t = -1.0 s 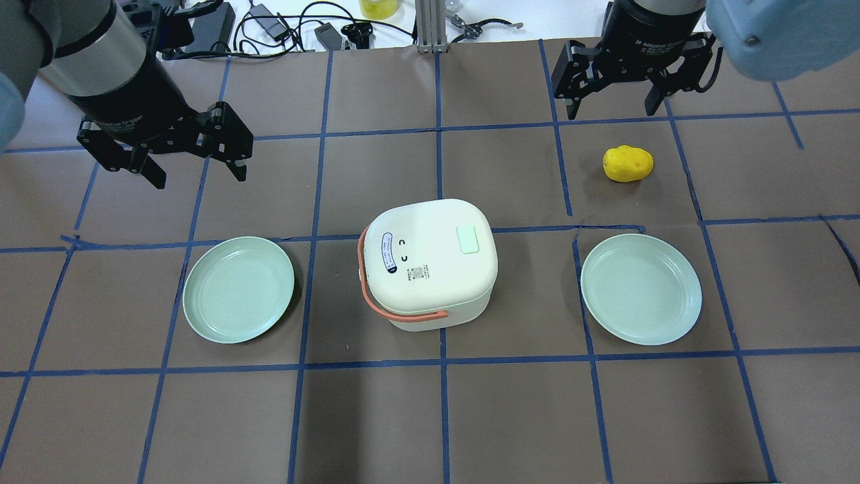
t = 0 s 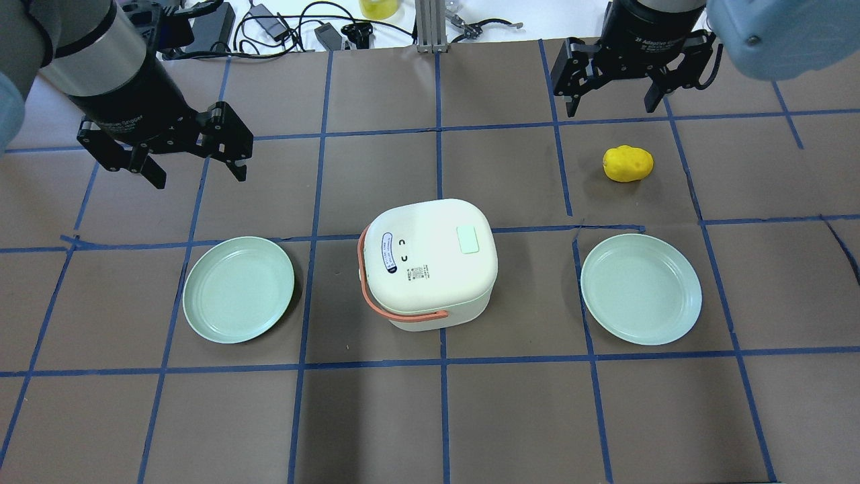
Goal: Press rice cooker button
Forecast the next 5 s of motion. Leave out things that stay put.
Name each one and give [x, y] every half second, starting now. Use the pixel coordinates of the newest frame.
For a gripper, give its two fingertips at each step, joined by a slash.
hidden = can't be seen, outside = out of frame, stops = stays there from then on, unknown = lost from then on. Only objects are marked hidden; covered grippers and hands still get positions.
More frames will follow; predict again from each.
white rice cooker lid: [430, 253] [430, 253] [430, 253] [430, 253] [430, 253] [430, 253] [430, 253] [430, 253] [413, 246] [387, 235] [369, 233]
robot's right gripper: [573, 109]/[646, 105] [573, 105]/[646, 101] [569, 110]/[624, 109] [548, 147]/[556, 147] [502, 191]/[505, 191] [478, 224]/[481, 224] [470, 236]/[473, 236] [468, 238]/[472, 238] [457, 222]/[485, 219] [463, 174]/[532, 171] [539, 112]/[611, 114]

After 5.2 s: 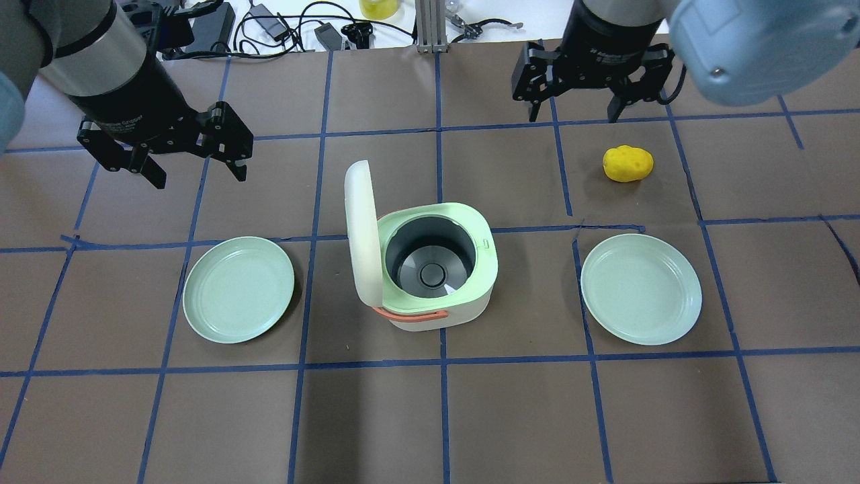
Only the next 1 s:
robot's right gripper: [563, 102]/[637, 104] [586, 98]/[660, 99] [589, 101]/[662, 101]

